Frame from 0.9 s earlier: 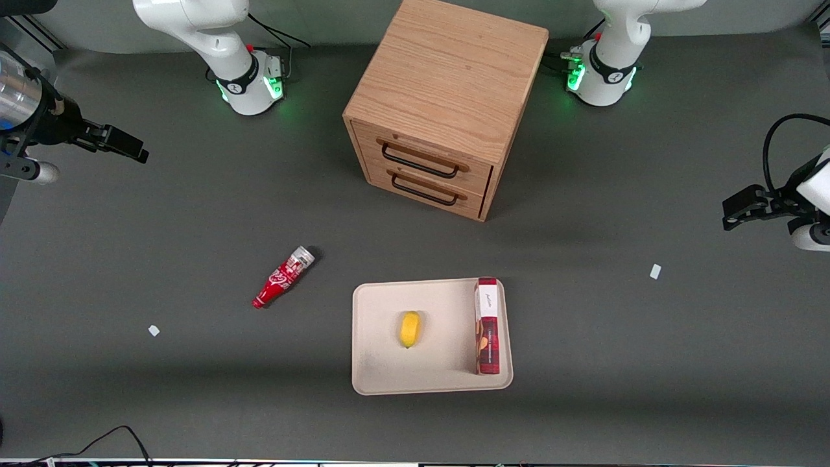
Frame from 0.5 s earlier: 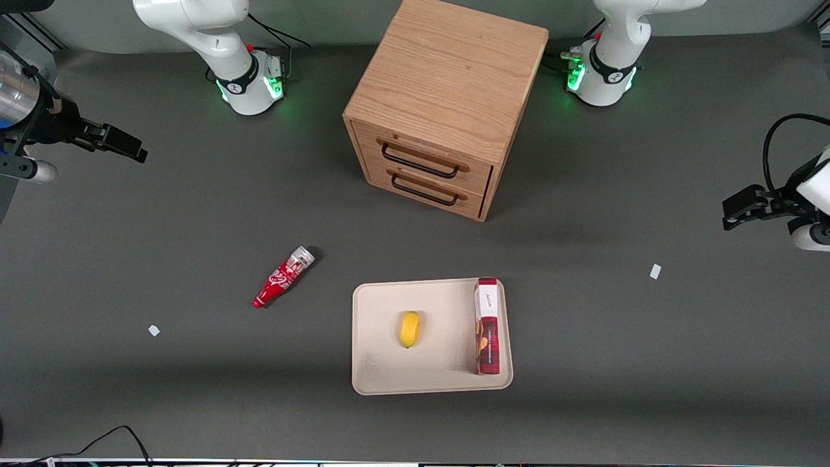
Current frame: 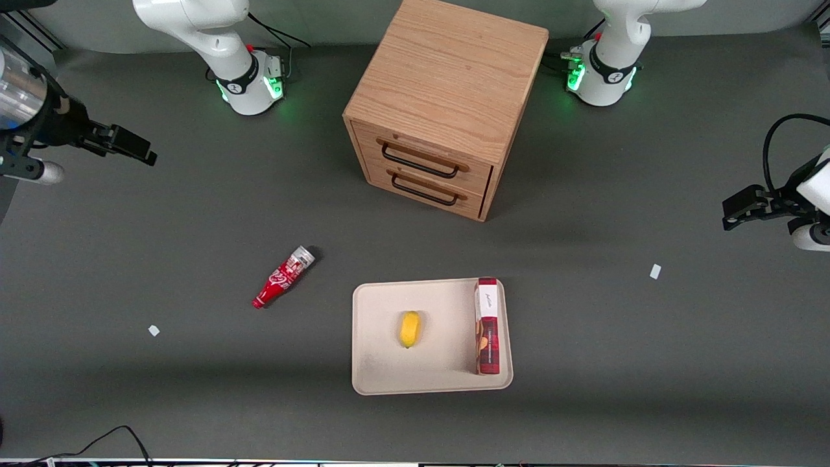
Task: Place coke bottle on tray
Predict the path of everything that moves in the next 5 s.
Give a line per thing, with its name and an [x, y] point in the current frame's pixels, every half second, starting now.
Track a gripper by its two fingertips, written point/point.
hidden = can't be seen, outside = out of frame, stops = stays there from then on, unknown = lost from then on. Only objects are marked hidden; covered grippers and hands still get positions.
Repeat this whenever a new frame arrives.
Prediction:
red coke bottle: [284, 276] [284, 276] [284, 276] [284, 276] [284, 276] [284, 276] [270, 274] [236, 267] [298, 276] [344, 322] [366, 328]
gripper: [108, 152]/[153, 160] [200, 213]/[237, 228] [242, 250]/[272, 268] [262, 259]/[290, 278] [274, 264]/[300, 282] [283, 268]/[298, 279] [269, 268]/[286, 276] [222, 254]/[245, 261] [293, 270]/[317, 272] [342, 317]/[362, 320] [360, 321]/[379, 321]

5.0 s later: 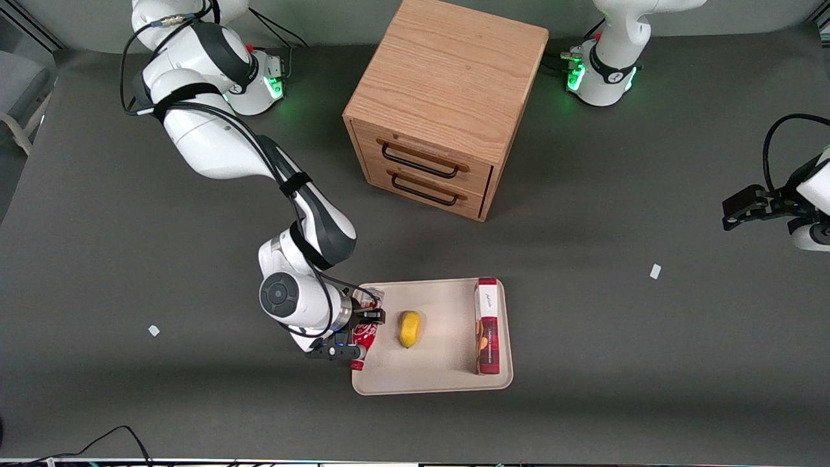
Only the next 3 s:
red coke bottle: [367, 328] [369, 328] [379, 330] [379, 330] [380, 330] [388, 331] [390, 331]
gripper: [360, 321]/[380, 321] [360, 322]/[380, 322] [353, 323]/[386, 321] [350, 327]/[384, 326] [278, 310]/[320, 310] [102, 210]/[151, 223] [117, 167]/[161, 179]

